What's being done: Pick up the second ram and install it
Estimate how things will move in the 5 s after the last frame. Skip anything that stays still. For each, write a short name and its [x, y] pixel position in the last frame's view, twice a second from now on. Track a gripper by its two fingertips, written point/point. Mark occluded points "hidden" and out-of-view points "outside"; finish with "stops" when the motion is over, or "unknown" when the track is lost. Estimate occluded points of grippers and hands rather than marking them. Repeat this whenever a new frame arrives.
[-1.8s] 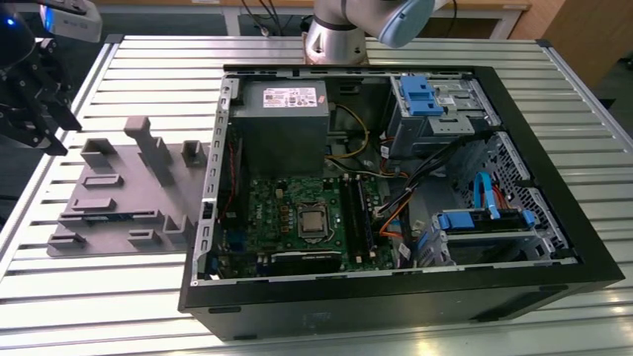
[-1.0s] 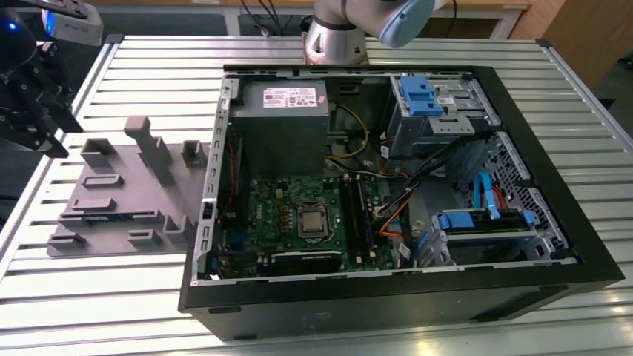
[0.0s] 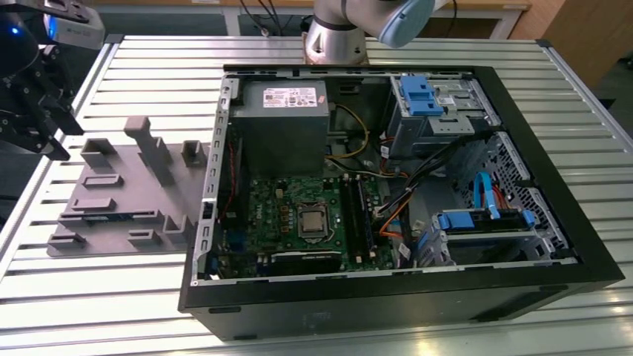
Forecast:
gripper: [78, 139]/[67, 163] [79, 140]/[67, 163] [79, 141]/[68, 164] [79, 141]/[68, 165] [81, 143]/[69, 166] [82, 145]/[70, 168] [82, 145]/[71, 168] [83, 146]/[72, 170] [84, 148]/[73, 171] [85, 151]/[75, 174] [87, 153]/[76, 176]

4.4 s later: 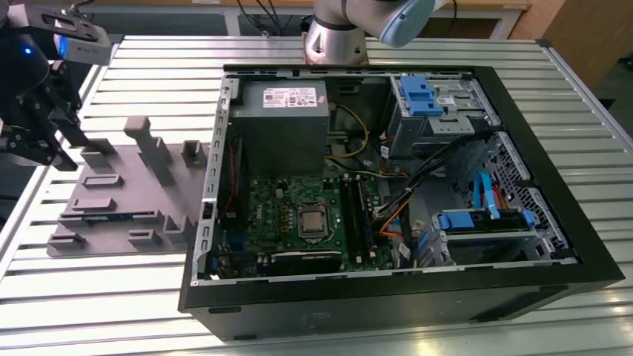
gripper: [85, 150]/[74, 173] [87, 153]/[76, 176] [88, 154]/[77, 177] [89, 156]/[79, 179] [90, 158]/[80, 181] [91, 159]/[81, 182] [91, 161]/[81, 184] [92, 163]/[82, 185] [93, 165]/[83, 188] [94, 168]/[85, 191] [97, 171]/[88, 193]

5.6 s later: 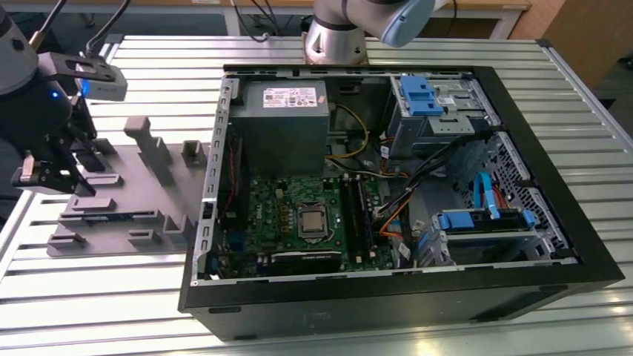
gripper: [99, 175]/[91, 197] [101, 178]/[93, 201] [103, 182]/[95, 204] [104, 182]/[96, 205] [104, 182]/[96, 205] [105, 184]/[98, 206] [108, 187]/[100, 209] [109, 189]/[101, 211] [109, 190]/[102, 212] stops

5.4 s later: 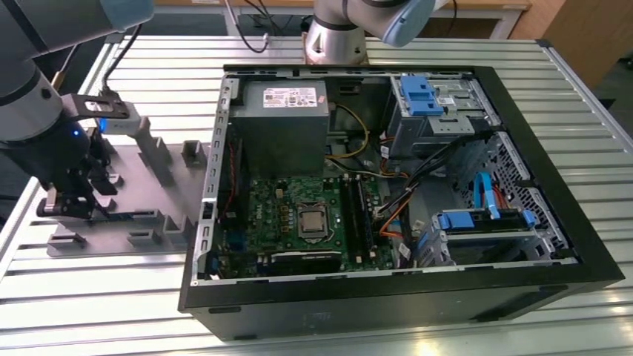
gripper: [112, 197]/[104, 219] [112, 199]/[105, 221] [113, 200]/[106, 222] [115, 203]/[108, 225] [115, 205]/[108, 227] stops

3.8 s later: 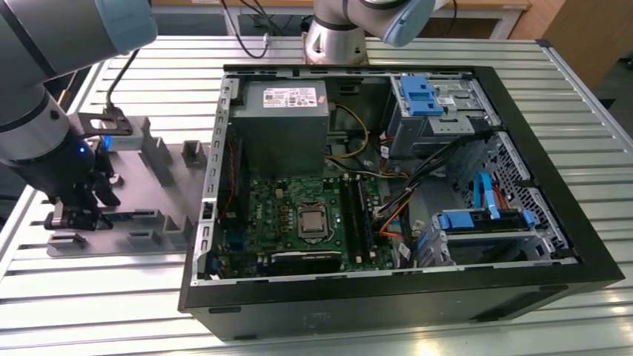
gripper: [115, 207]/[108, 229] [114, 208]/[107, 229] [114, 209]/[108, 230] [114, 213]/[109, 227] [113, 216]/[110, 225] stops

